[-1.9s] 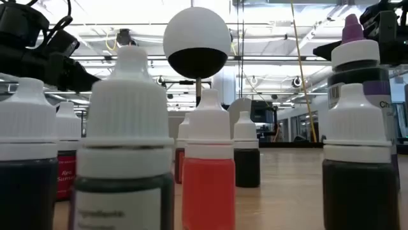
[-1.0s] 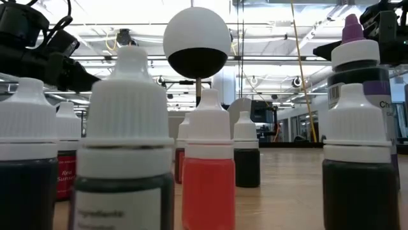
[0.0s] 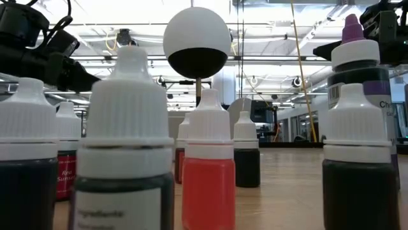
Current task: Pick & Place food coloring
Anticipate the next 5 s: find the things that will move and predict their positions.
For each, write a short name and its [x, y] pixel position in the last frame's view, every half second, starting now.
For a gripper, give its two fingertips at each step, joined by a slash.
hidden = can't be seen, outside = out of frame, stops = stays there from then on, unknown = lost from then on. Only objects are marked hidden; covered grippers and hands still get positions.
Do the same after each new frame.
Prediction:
robot's left gripper: [112, 88]/[112, 88] [112, 88]/[112, 88] [112, 88]/[112, 88] [112, 88]/[112, 88] [112, 88]/[112, 88] [113, 86]/[112, 87] [115, 74]/[115, 73] [115, 72]/[115, 71] [116, 70]/[116, 69] [115, 52]/[114, 50] [114, 47]/[114, 45]
robot's right gripper: [320, 63]/[320, 63] [320, 63]/[320, 63] [320, 63]/[320, 63] [320, 63]/[320, 63] [320, 63]/[320, 63] [320, 63]/[320, 63] [320, 60]/[320, 60] [316, 36]/[315, 36] outside outside outside

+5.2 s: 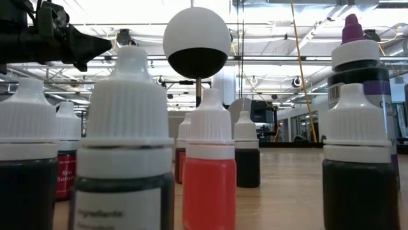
robot's left gripper: [114, 46]/[113, 44] [115, 48]/[115, 47] [115, 46]/[115, 45] [115, 47]/[115, 46] [115, 47]/[115, 45] [115, 46]/[114, 44] [115, 46]/[114, 45] [115, 45]/[114, 43] [115, 51]/[115, 49] [115, 52]/[115, 51] [114, 61]/[113, 61]
robot's right gripper: outside outside outside outside outside outside outside outside outside outside [181, 4]/[182, 15]

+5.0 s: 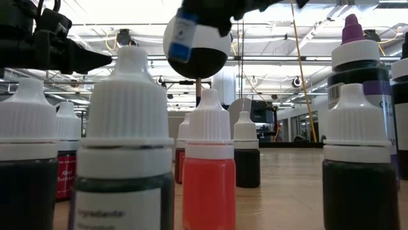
blue food coloring bottle: [184, 29] [157, 66] [158, 74] [159, 82] [159, 85] [159, 92] [157, 111] [156, 112] stops
robot's left gripper: [114, 61]/[113, 60] [113, 61]/[112, 60] [103, 75]/[100, 74] [103, 113]/[101, 111] [115, 120]/[113, 118] [136, 137]/[134, 137] [136, 140]/[134, 140] [137, 138]/[136, 137] stops
robot's right gripper: [177, 7]/[178, 17] [150, 56]/[154, 61] [154, 74]/[158, 78] [154, 73]/[158, 77] [153, 72]/[157, 77] [156, 80]/[160, 83] [153, 108]/[158, 110] [152, 117]/[158, 119] [152, 121]/[160, 123] [151, 117]/[160, 113] [154, 88]/[162, 87]

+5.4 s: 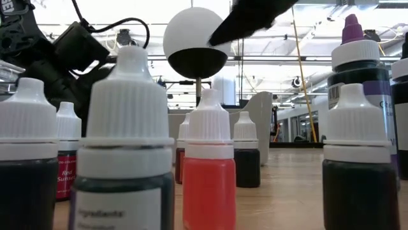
black food coloring bottle: [405, 111] [405, 111] [405, 111] [405, 111] [405, 111] [405, 111] [405, 111] [405, 111] [404, 75] [368, 35] [324, 14]
robot's left gripper: [123, 155]/[121, 156] [126, 131]/[125, 132] [118, 119]/[117, 119] [119, 118]/[117, 119] [121, 116]/[120, 117] [121, 116]/[119, 117] [120, 117]/[119, 117] [120, 117]/[119, 118] [111, 125]/[109, 125] [112, 139]/[109, 139] [125, 145]/[122, 145]
robot's right gripper: [217, 35]/[217, 40] [327, 0]/[324, 3] [376, 20]/[376, 20] outside/[375, 12] outside/[384, 38] outside/[381, 57] outside/[388, 82] outside/[404, 78] outside/[404, 34] outside/[355, 7] outside

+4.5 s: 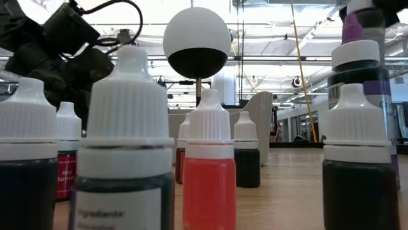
black food coloring bottle: [368, 35] [324, 14] [304, 17] [295, 15] [242, 33] [188, 51] [165, 76] [163, 100] [164, 108] [161, 114] [159, 115]
white plastic bin: [205, 132] [205, 132] [205, 132] [209, 132] [211, 133] stops
robot's left gripper: [112, 139]/[109, 139] [125, 145]/[122, 145] [126, 141]/[123, 140] [134, 133]/[131, 133] [138, 131]/[135, 131] [137, 138]/[134, 139] [139, 136]/[137, 136] [142, 133]/[139, 134] stops
robot's right gripper: outside/[355, 7] outside outside outside outside [170, 14]/[173, 21] [155, 60]/[160, 65] [154, 78]/[160, 81] [159, 85]/[164, 89] [149, 103]/[156, 105] [147, 103]/[156, 107]

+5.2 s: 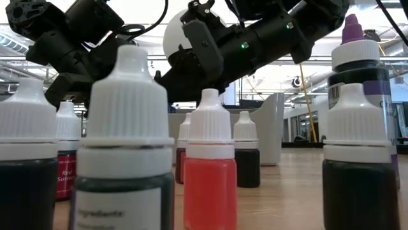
blue food coloring bottle: [162, 116] [162, 116] [162, 116] [162, 116] [175, 116] [179, 116] [184, 116] stops
black food coloring bottle: [159, 116] [159, 116] [159, 116] [159, 116] [180, 116] [188, 116] [196, 116] stops
white plastic bin: [213, 133] [213, 133] [213, 133] [213, 133] [235, 133] stops
robot's left gripper: [143, 133]/[140, 134] [139, 137]/[136, 138] [120, 151]/[116, 152] [123, 136]/[120, 137] [156, 93]/[154, 93] [170, 32]/[169, 29] [187, 40]/[186, 38] [205, 73]/[206, 67] [205, 77]/[206, 69] [205, 90]/[206, 87] [205, 99]/[204, 97]
robot's right gripper: [148, 101]/[157, 105] [161, 52]/[168, 59] [257, 8]/[256, 10] [300, 40]/[300, 40] [334, 23]/[334, 23] [332, 40]/[332, 40] [328, 42]/[328, 42] stops

